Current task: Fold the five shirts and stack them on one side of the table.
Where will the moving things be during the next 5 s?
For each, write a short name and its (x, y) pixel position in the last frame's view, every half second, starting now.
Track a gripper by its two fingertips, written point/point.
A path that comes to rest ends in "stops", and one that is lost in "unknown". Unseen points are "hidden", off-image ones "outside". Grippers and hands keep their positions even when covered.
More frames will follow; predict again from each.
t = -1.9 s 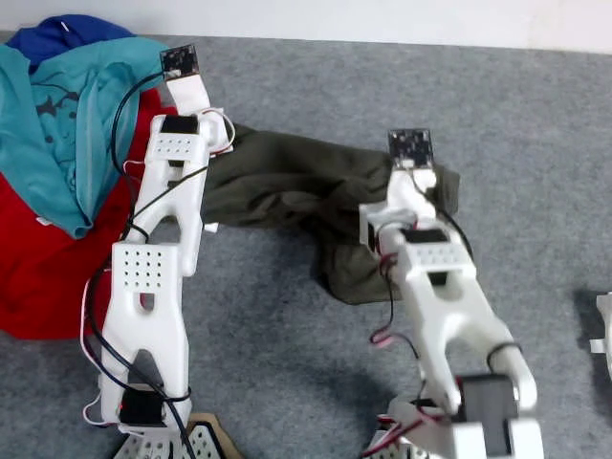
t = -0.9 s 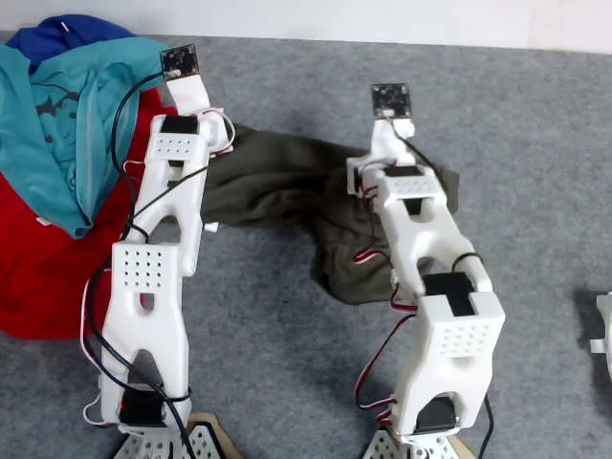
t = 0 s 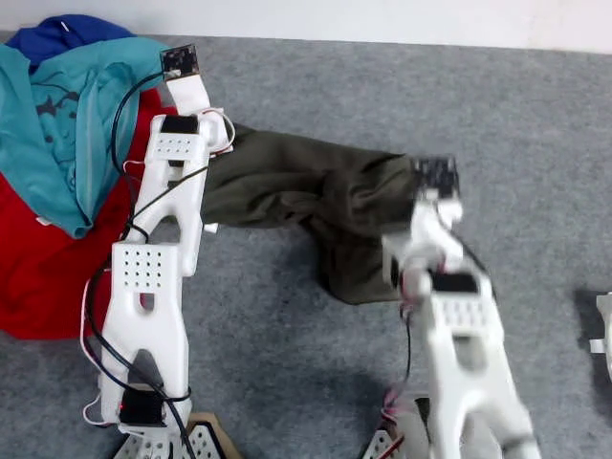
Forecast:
right gripper: (415, 268)/(390, 267) (414, 317)/(390, 319) (413, 316)/(389, 318) (418, 303)/(396, 305) (421, 284)/(412, 285) (421, 258)/(412, 258) (420, 231)/(408, 231) (410, 223)/(394, 226) (363, 297)/(339, 312) (352, 297)/(332, 313) (356, 282)/(348, 288)

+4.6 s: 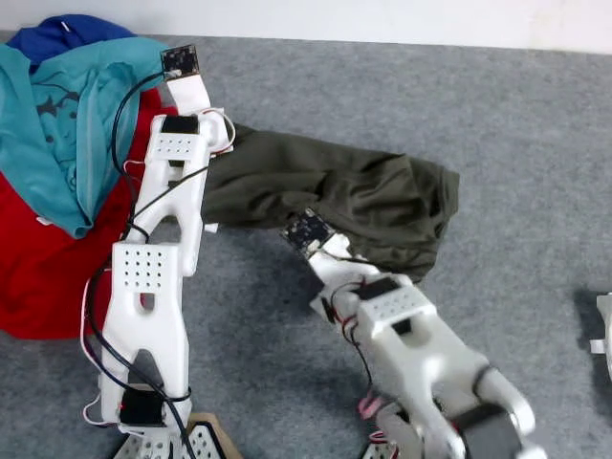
dark olive green garment: (319, 199) (318, 197) (314, 190) (307, 182) stops
right gripper: (350, 296)/(330, 313) (358, 278)/(352, 282) (369, 235)/(363, 238) (368, 191)/(362, 194) (383, 227)/(373, 230) (398, 263)/(384, 266) (407, 275)/(390, 278) (405, 251)/(391, 254) (403, 228)/(391, 230) (401, 198)/(390, 199) (405, 184)/(395, 185)

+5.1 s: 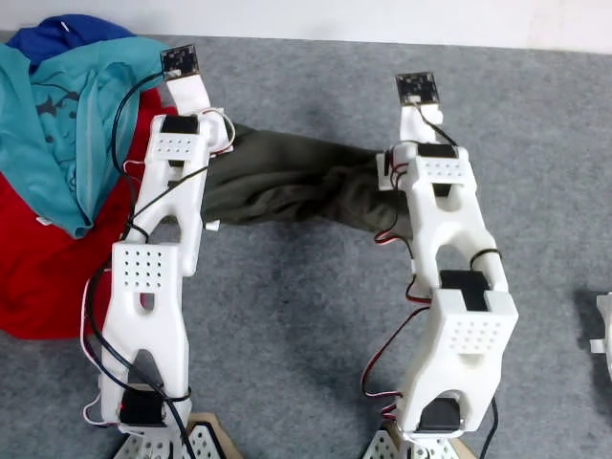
left gripper: (202, 159)/(208, 157) (199, 161)/(205, 159) (182, 161)/(197, 156) (157, 140)/(199, 122) (152, 180)/(165, 177) (159, 181)/(178, 176) (165, 182)/(191, 175) (172, 182)/(200, 177) (179, 183)/(209, 180) (181, 181)/(211, 178) (181, 173)/(211, 171)
right gripper: (406, 183)/(396, 184) (411, 223)/(397, 224) (402, 277)/(382, 279) (388, 286)/(366, 291) stops

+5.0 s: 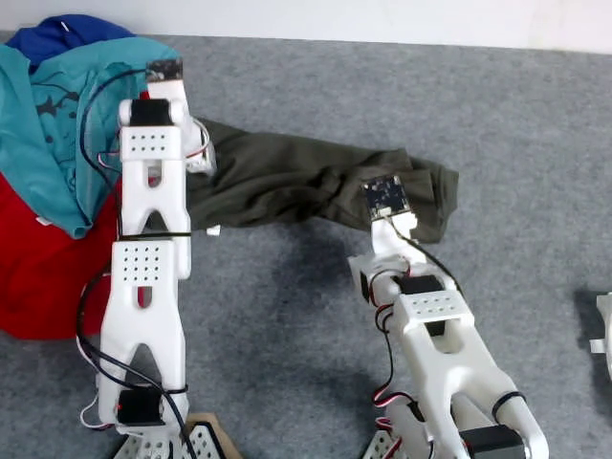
dark olive green garment: (305, 185) (305, 185) (305, 185) (312, 182) (320, 180) (346, 180) (366, 181) (380, 184) (384, 195) (382, 199) (382, 202)
left gripper: (181, 173)/(211, 171) (161, 169)/(187, 163) (165, 186)/(193, 181) (197, 171)/(214, 169) (228, 156)/(236, 156) (288, 158)/(294, 159) (340, 165)/(346, 167) (393, 184)/(398, 186) (415, 198)/(462, 210) (368, 160)/(472, 173) (291, 127)/(369, 123)
right gripper: (386, 284)/(364, 289) (386, 284)/(364, 289) (386, 286)/(364, 291) (396, 279)/(373, 282) (405, 272)/(381, 273) (432, 274)/(403, 271) (437, 282)/(408, 277) (437, 282)/(409, 277) (439, 279)/(411, 273) (442, 276)/(414, 270) (453, 264)/(423, 256)

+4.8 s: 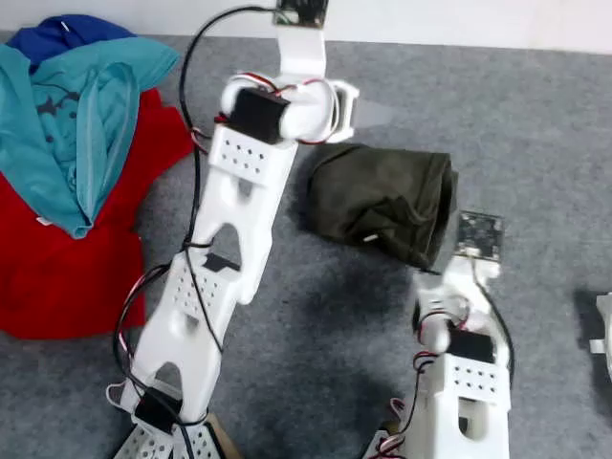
left gripper: (296, 120)/(390, 115) (284, 139)/(338, 136) (271, 158)/(285, 157) (256, 154)/(270, 152) (241, 151)/(255, 146) (241, 151)/(255, 146) (241, 151)/(255, 146) (241, 151)/(255, 146) (242, 160)/(255, 155) (243, 168)/(256, 162) (244, 169)/(257, 164)
right gripper: (442, 280)/(415, 274) (469, 240)/(434, 229) (495, 201)/(453, 184) (455, 207)/(422, 197) (414, 212)/(391, 210) (428, 252)/(405, 253) (434, 265)/(412, 264) (449, 258)/(426, 254) (453, 237)/(431, 228) (448, 230)/(427, 220) (444, 229)/(429, 222)

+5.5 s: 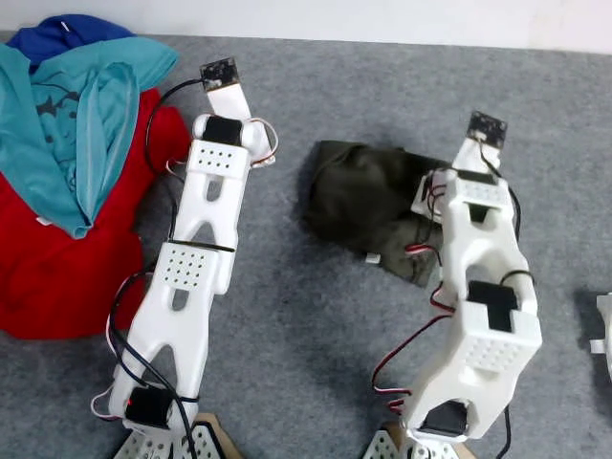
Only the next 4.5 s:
dark olive green garment: (385, 207) (378, 207) (388, 206) (430, 197) (506, 219) (582, 240) (610, 263) (610, 288) (610, 312) hidden
right gripper: (441, 224)/(434, 221) (432, 223)/(426, 221) (447, 221)/(440, 218) (491, 208)/(485, 204) (541, 237)/(538, 232) (592, 266)/(591, 260) outside outside outside outside

